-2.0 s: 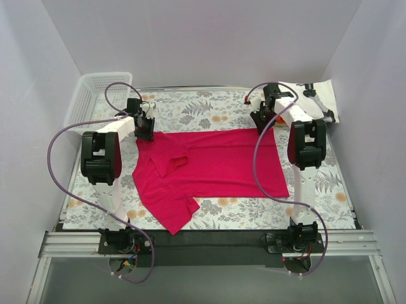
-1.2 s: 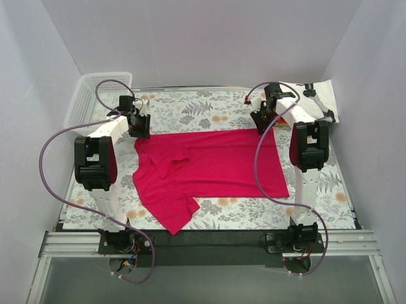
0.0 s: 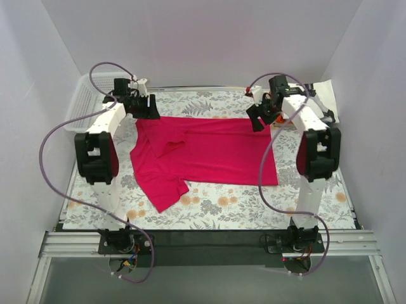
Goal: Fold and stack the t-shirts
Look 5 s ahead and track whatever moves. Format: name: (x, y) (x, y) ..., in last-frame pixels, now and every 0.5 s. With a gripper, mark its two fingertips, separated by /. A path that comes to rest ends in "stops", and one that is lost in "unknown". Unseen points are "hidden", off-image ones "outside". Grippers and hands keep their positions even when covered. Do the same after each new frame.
robot's left gripper: (150, 117)/(160, 117) (145, 150)/(153, 153) (143, 164)/(151, 168) (141, 176)/(147, 181) (140, 180)/(146, 186) (139, 188)/(140, 190) (137, 175)/(138, 176) (138, 156)/(139, 157) (141, 154)/(142, 155) (141, 147)/(143, 148) (141, 146)/(145, 149)
robot's right gripper: (254, 130)/(263, 122) (267, 178)/(270, 172) (273, 185)/(275, 180) (274, 184)/(274, 183) (274, 184)/(274, 183) (275, 185)/(276, 185) (280, 175)/(280, 174) (276, 156)/(276, 156) (270, 151)/(271, 151) (272, 150)/(273, 150) (271, 153)/(274, 148)

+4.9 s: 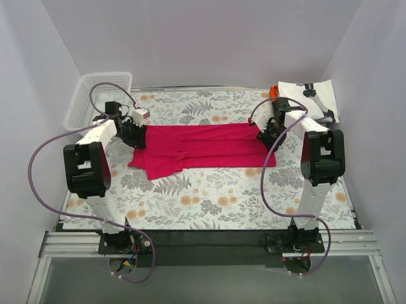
robot's left gripper: (140, 144)/(146, 147) (153, 169)/(158, 174) (154, 175)/(159, 180) (155, 171)/(159, 176) (155, 172)/(159, 175) (162, 149)/(164, 150) (161, 130)/(163, 130) (161, 118)/(163, 119) (161, 124)/(166, 126) (161, 127)/(166, 129) (178, 137)/(182, 138)
robot's right gripper: (270, 152)/(274, 145) (269, 145)/(273, 141) (269, 150)/(272, 146) (269, 151)/(272, 147) (269, 153)/(273, 148) (269, 154)/(273, 149) (269, 155)/(273, 151) (269, 154)/(274, 149) (269, 155)/(274, 150) (268, 155)/(272, 151) (266, 157)/(268, 155)

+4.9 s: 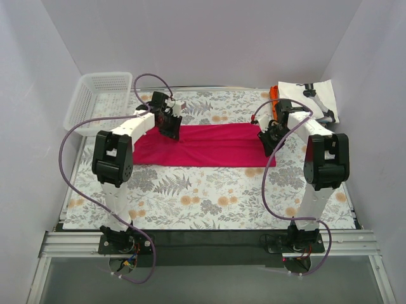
robot's left gripper: (175, 138)/(179, 139) (178, 134)/(183, 135) (171, 144)/(176, 145) (177, 129)/(182, 130) (173, 123)/(182, 126) (165, 126)/(174, 130) (166, 123)/(173, 127) (165, 120)/(172, 124) (165, 124)/(169, 126) (166, 126)/(167, 127) (157, 143)/(158, 144)

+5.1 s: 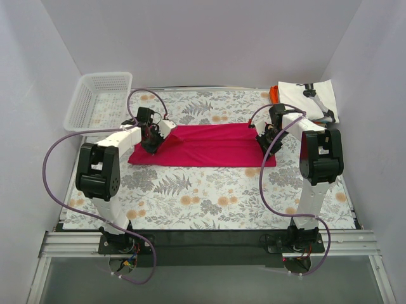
magenta t-shirt: (202, 146) (202, 146) (202, 146) (202, 146) (210, 161) (214, 169) (214, 159) (213, 156) (211, 163) (208, 169) (208, 169)
robot's left gripper: (155, 151)/(156, 153) (160, 136)/(163, 139) (173, 147)/(175, 148) (169, 140)/(174, 142) (157, 155)/(161, 155) (163, 157)/(165, 157) (175, 118)/(178, 118) (178, 124)/(182, 124) (182, 133)/(185, 133) (191, 138)/(194, 138) (198, 126)/(200, 126)
robot's right gripper: (265, 160)/(266, 160) (265, 160)/(266, 160) (263, 147)/(263, 146) (253, 139)/(254, 139) (259, 170)/(259, 170) (261, 179)/(262, 179) (253, 183)/(254, 182) (249, 182)/(249, 181) (230, 215)/(230, 214) (229, 199)/(230, 197) (231, 190)/(232, 189)

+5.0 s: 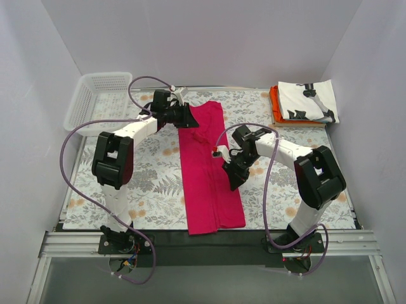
magenta t-shirt: (208, 169) (208, 169) (207, 146) (205, 145) (205, 145) (205, 145) (205, 145) (204, 147) (203, 147) (202, 138) (202, 131)
robot's left gripper: (198, 126)/(200, 126) (200, 143)/(203, 142) (200, 123)/(202, 122) (191, 117)/(196, 116) (182, 166)/(185, 174) (186, 189)/(187, 199) (190, 196)/(190, 206) (190, 197)/(191, 199) (190, 202)/(190, 204) (186, 171)/(187, 173) (185, 138)/(186, 139)
robot's right gripper: (231, 190)/(232, 189) (235, 181)/(235, 180) (233, 175)/(234, 174) (236, 166)/(239, 161) (237, 197)/(237, 190) (231, 199)/(230, 193) (228, 194)/(228, 194) (228, 195)/(228, 194) (230, 201)/(230, 200) (227, 168)/(227, 168) (222, 135)/(222, 134)

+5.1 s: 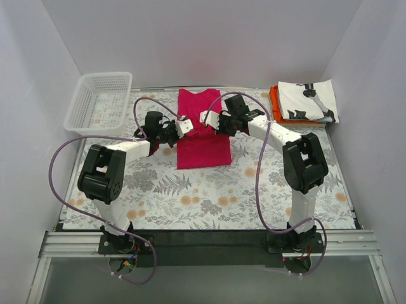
magenta t-shirt: (202, 130) (202, 129) (202, 129) (202, 129) (202, 129) (201, 132) (200, 153) (201, 182) (200, 181) (199, 180) (199, 176)
robot's left gripper: (186, 135)/(187, 136) (186, 131)/(187, 132) (183, 122)/(187, 129) (185, 148)/(188, 157) (186, 158)/(188, 168) (186, 166)/(186, 168) (189, 193)/(189, 195) (188, 220)/(187, 222) (183, 211)/(183, 214) (182, 188)/(182, 190) (176, 168)/(177, 170)
robot's right gripper: (221, 131)/(221, 130) (219, 133)/(219, 132) (219, 130)/(220, 123) (227, 150)/(227, 141) (225, 167)/(225, 157) (224, 163)/(224, 162) (227, 187)/(227, 186) (231, 214)/(231, 214) (227, 193)/(227, 192) (223, 177)/(223, 176) (221, 163)/(221, 162)

